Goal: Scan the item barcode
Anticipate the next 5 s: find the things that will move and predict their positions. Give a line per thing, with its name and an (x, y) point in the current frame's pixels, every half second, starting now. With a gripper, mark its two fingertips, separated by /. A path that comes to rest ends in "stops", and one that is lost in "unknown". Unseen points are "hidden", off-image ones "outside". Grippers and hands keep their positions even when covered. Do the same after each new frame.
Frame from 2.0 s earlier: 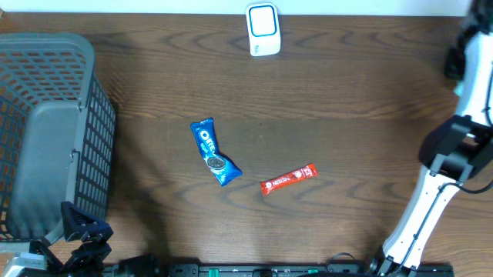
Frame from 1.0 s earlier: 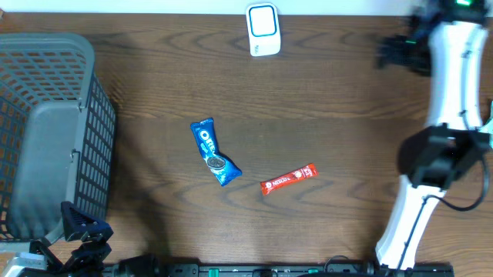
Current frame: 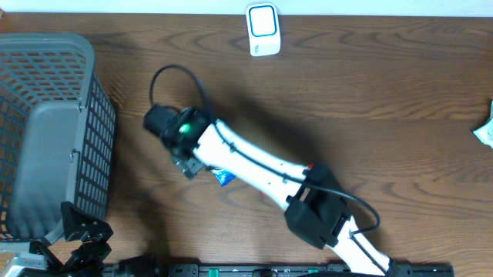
blue Oreo packet: (214, 152) (217, 154) (221, 155) (224, 155) (229, 149) (231, 146) (235, 118) (243, 70) (256, 33) (290, 34) (324, 35)
robot's right gripper: (195, 163)/(224, 139) (198, 167)/(219, 147) (216, 151)/(220, 148) (218, 158)/(218, 158) (227, 137)/(227, 137) (223, 141)/(223, 141) (224, 141)/(224, 141) (236, 91)/(236, 91) (248, 6)/(248, 6) (263, 6)/(263, 6) (289, 4)/(289, 4)

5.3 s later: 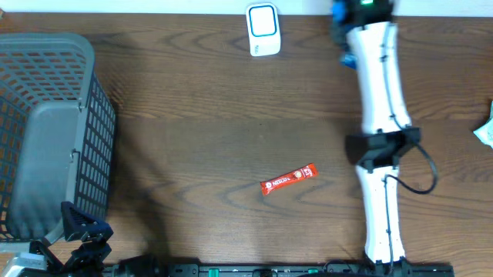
blue Oreo packet: (344, 36) (408, 78) (459, 113) stops
robot's right gripper: (367, 33)/(367, 33) (477, 84)/(477, 84) (455, 95)/(487, 108) (430, 29)/(475, 43) (308, 83)/(342, 68) (253, 151)/(277, 121) (280, 187)/(304, 154) (289, 188)/(313, 157) (275, 186)/(292, 157) (281, 193)/(288, 169) (282, 180)/(282, 180)

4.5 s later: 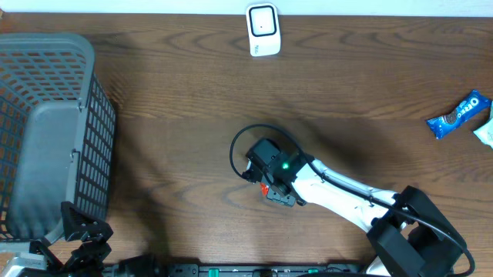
red Nescafe sachet: (288, 178) hidden (262, 189) (245, 197) (229, 205) (229, 205) (231, 203) (231, 203) (223, 187) (222, 176) (242, 179)
robot's right gripper: (281, 193)/(288, 169) (282, 180)/(282, 180) (256, 187)/(256, 187) (244, 178)/(244, 173) (211, 210)/(223, 184) (219, 207)/(236, 191) (225, 215)/(244, 200) (235, 217)/(240, 212) (222, 213)/(222, 213) (225, 181)/(225, 181) (227, 185)/(227, 185)

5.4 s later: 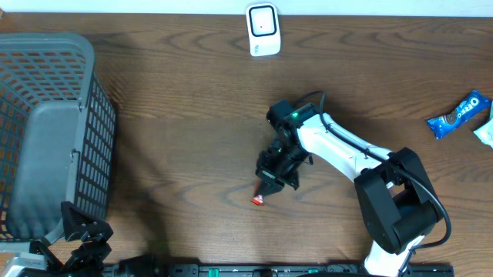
red Nescafe sachet: (261, 182) (271, 181) (277, 181) (270, 196) (263, 210) (250, 203) (244, 191) (238, 153) (229, 93) (173, 131) (216, 136)
robot's right gripper: (258, 197)/(258, 197) (259, 174)/(287, 185) (273, 163)/(296, 172) (277, 176)/(277, 176) (280, 222)/(280, 222) (247, 201)/(247, 201) (244, 194)/(244, 195) (244, 158)/(244, 158) (228, 79)/(228, 79) (173, 120)/(173, 120) (221, 125)/(221, 125)

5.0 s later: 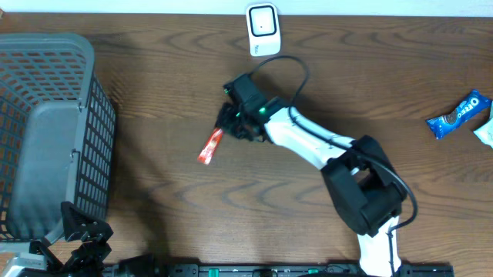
red Nescafe sachet: (216, 136) (249, 65) (269, 22) (275, 15) (286, 22) (321, 48) (381, 75) hidden hidden (458, 148) (458, 148)
robot's right gripper: (221, 125)/(221, 125) (261, 58)/(261, 58) (279, 24)/(279, 24) (294, 12)/(294, 12) (295, 23)/(295, 23) (317, 48)/(317, 48) (460, 91)/(460, 91) (486, 130)/(486, 130) (458, 101)/(487, 128) outside outside

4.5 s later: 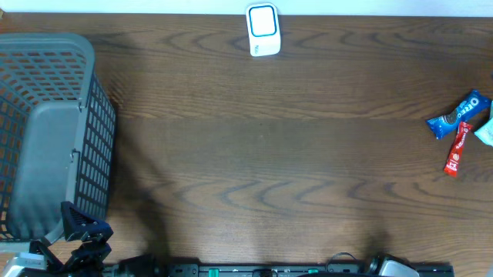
robot's left gripper: (35, 241)/(65, 204) (35, 241)/(65, 204) (35, 241)/(64, 204) (35, 241)/(65, 204) (35, 241)/(65, 204) (35, 241)/(65, 204) (35, 241)/(65, 204) (35, 241)/(65, 204) (46, 219)/(76, 187) (101, 163)/(139, 150) (115, 165)/(154, 156)
robot's right gripper: outside outside outside (457, 156)/outside (422, 143)/(461, 158) (397, 148)/(431, 164) (393, 151)/(427, 167) stops

